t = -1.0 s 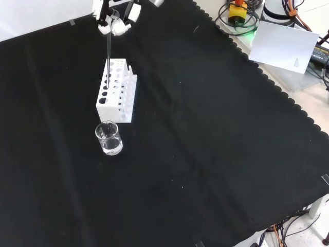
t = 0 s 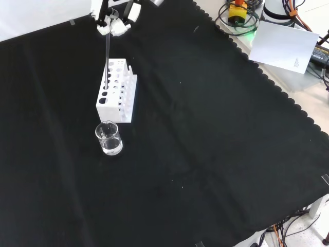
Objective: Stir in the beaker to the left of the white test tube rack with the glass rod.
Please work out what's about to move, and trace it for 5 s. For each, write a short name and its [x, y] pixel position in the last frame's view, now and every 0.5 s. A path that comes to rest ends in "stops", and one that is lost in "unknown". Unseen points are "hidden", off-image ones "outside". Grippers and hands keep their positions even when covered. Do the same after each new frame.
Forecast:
glass rod: [107, 54] [105, 64] [104, 76] [104, 88] [104, 95] [103, 102] [108, 106] [112, 113] [106, 115] [99, 110] [104, 109]
robot's hand: [108, 27] [104, 35] [103, 48] [103, 62] [100, 75] [100, 82] [104, 84] [111, 93] [105, 96] [90, 86] [104, 87]

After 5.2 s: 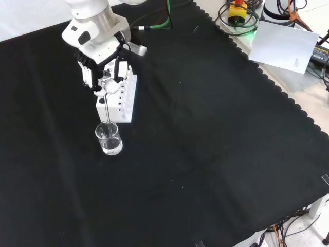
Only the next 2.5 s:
robot's hand: [103, 88] [98, 91] [96, 85] [103, 86] [103, 94] [99, 86]

